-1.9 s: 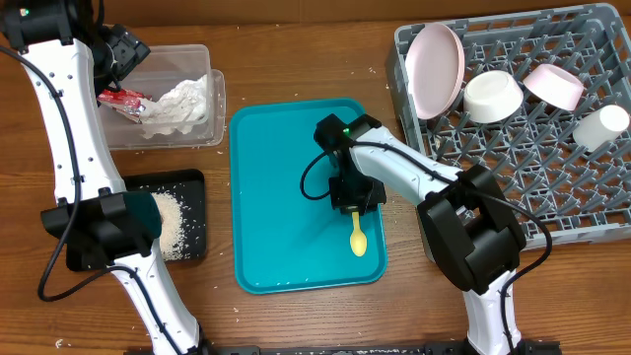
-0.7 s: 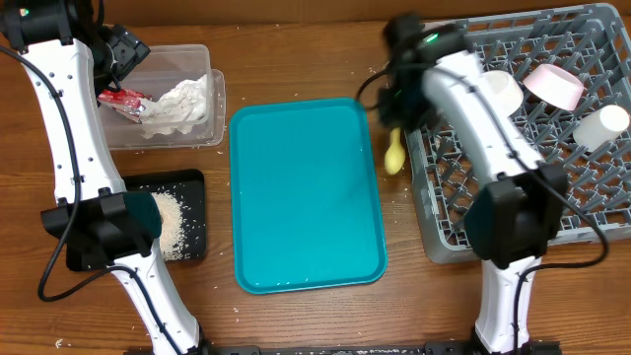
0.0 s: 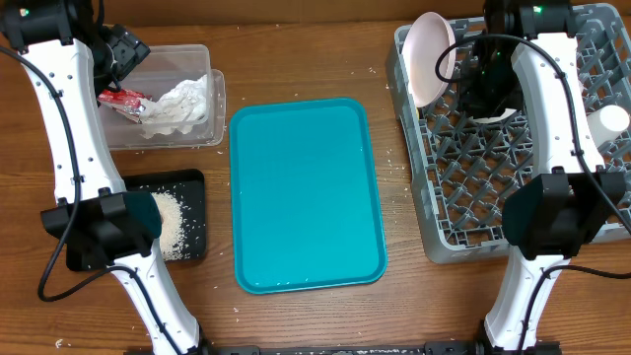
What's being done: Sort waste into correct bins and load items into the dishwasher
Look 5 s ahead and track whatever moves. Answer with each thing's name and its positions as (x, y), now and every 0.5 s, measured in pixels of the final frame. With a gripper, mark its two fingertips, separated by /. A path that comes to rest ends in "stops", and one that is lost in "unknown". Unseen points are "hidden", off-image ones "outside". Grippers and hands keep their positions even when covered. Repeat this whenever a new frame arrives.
robot's left gripper: (100, 103)/(137, 64) (100, 103)/(137, 64) (100, 103)/(137, 64) (100, 103)/(137, 64) (100, 103)/(137, 64) (100, 103)/(137, 64) (100, 103)/(137, 64) (100, 103)/(137, 64) (100, 103)/(137, 64) (100, 103)/(137, 64) (103, 114)/(142, 77)
robot's right gripper: (468, 116)/(472, 117) (461, 103)/(489, 110) (476, 147)/(536, 162) (468, 153)/(526, 169) (461, 131)/(516, 141) (452, 156)/(504, 155) (448, 197)/(499, 191) (455, 200)/(507, 196) stops

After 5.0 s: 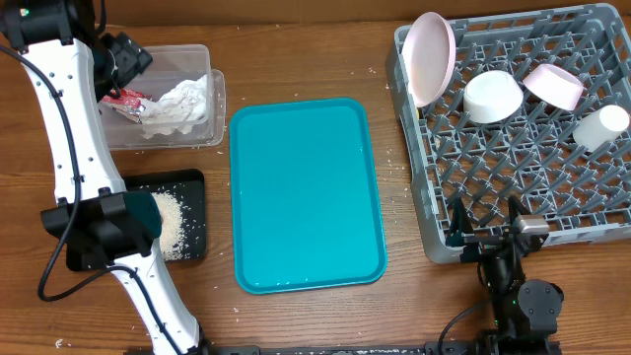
robot's left gripper: (103, 114)/(142, 77) (178, 103)/(221, 85) (214, 149)/(261, 161) (215, 170)/(262, 184) (219, 204)/(265, 220) (211, 215)/(258, 229) (184, 207)/(236, 215) (180, 204)/(233, 212) stops

